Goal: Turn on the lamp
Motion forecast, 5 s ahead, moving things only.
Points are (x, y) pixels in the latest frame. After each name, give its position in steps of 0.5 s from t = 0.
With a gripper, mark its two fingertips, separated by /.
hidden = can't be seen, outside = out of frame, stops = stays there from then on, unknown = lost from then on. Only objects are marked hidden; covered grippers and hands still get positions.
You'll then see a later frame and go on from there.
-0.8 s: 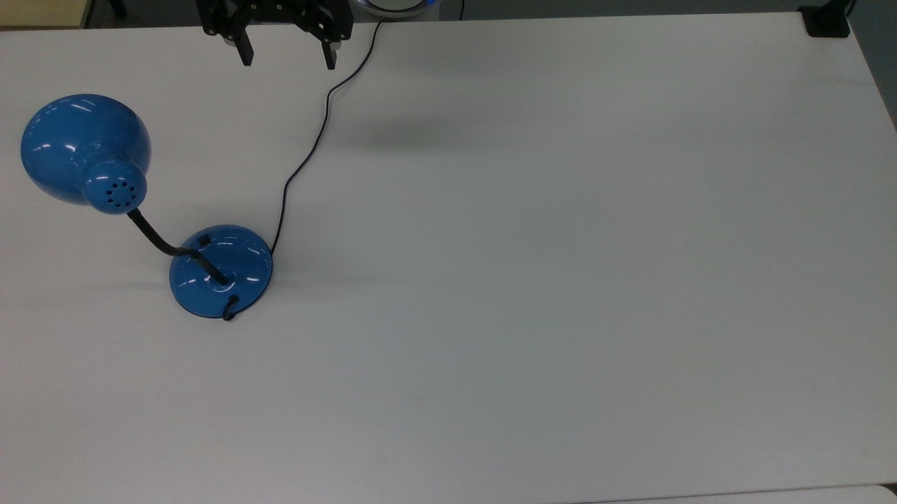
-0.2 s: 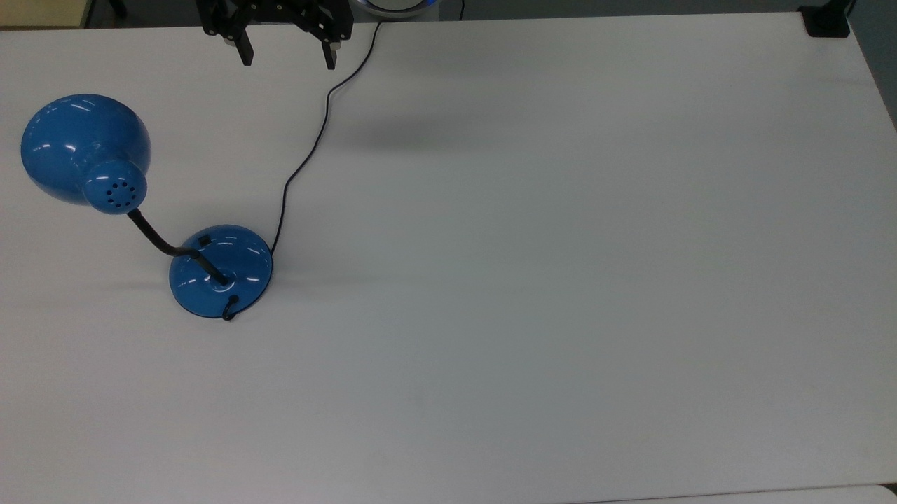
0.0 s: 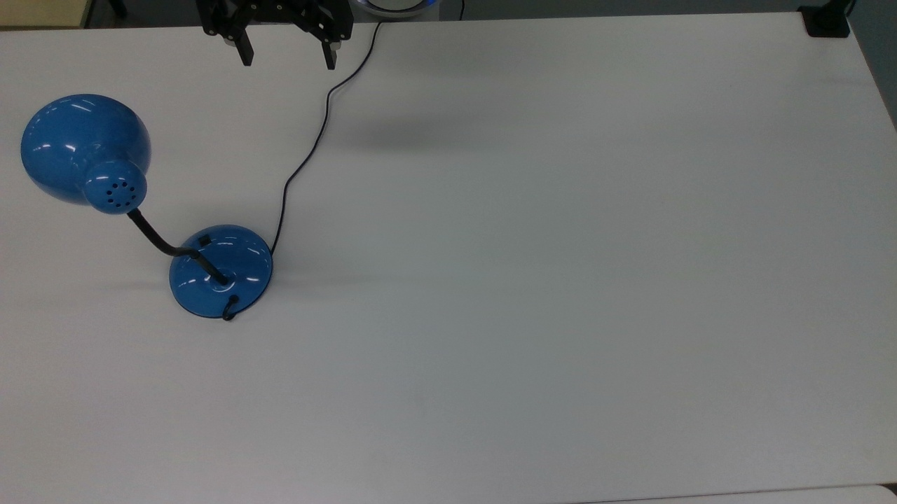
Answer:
gripper: (252, 61)/(328, 64) (232, 61)/(310, 58) (171, 55)/(245, 37) (174, 119)/(202, 113) (192, 185)/(193, 184) (189, 226)/(189, 226) (201, 238)/(202, 238) (206, 246)/(206, 246) (206, 245)/(207, 245) (226, 163)/(227, 163) (211, 99)/(251, 89)

